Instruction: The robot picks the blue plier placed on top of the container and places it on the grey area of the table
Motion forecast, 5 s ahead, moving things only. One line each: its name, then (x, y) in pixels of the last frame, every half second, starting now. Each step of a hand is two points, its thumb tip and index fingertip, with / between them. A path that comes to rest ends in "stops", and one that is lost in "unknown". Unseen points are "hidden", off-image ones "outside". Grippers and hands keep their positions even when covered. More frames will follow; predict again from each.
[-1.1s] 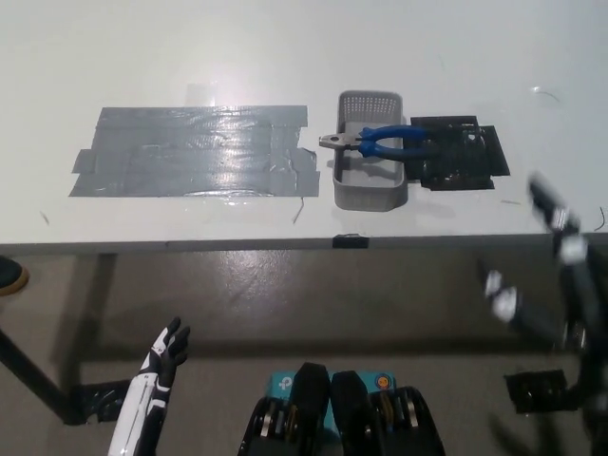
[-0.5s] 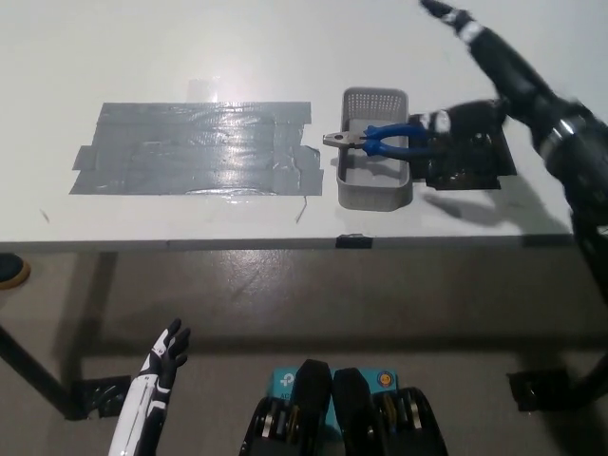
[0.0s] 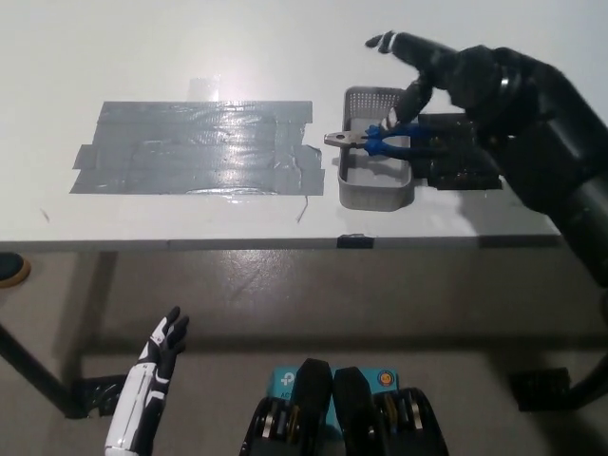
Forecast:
blue-handled pliers: (385, 142) (385, 142) (385, 142) (384, 141) (385, 131) (391, 107) (363, 65) (295, 94) (266, 151) (277, 168) (281, 171)
left robot hand: (166, 346)/(178, 308) (175, 350)/(181, 305) (176, 346)/(181, 299) (175, 344)/(181, 296) (175, 341)/(180, 291) (174, 340)/(179, 289) (174, 338)/(180, 289) (180, 339)/(185, 289) (193, 341)/(198, 288) (201, 342)/(206, 288) (203, 341)/(208, 289)
right robot hand: (381, 130)/(367, 44) (376, 181)/(362, 100) (384, 183)/(368, 111) (379, 175)/(370, 116) (372, 151)/(376, 109) (377, 125)/(381, 77) (342, 70)/(330, 26) (273, 100)/(258, 65) (239, 157)/(226, 108) (249, 165)/(240, 82) (258, 128)/(266, 26)

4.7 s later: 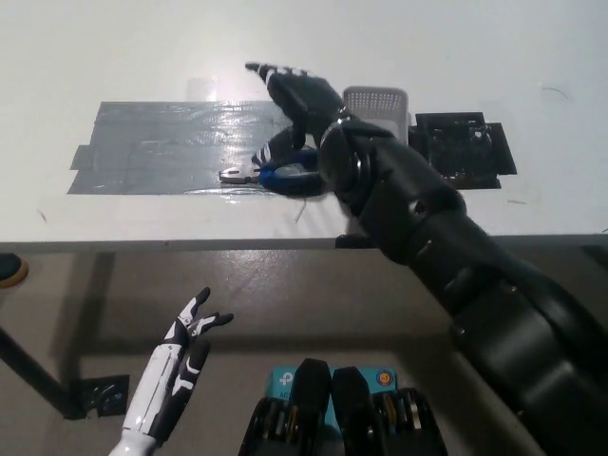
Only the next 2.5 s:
left robot hand: (203, 342)/(207, 289) (203, 341)/(208, 289) (210, 319)/(213, 271) (212, 294)/(213, 253) (183, 284)/(181, 248) (178, 311)/(175, 276)
right robot hand: (254, 161)/(247, 66) (260, 105)/(279, 0) (334, 224)/(368, 112) (411, 320)/(468, 197) (434, 347)/(483, 244) (421, 378)/(467, 277)

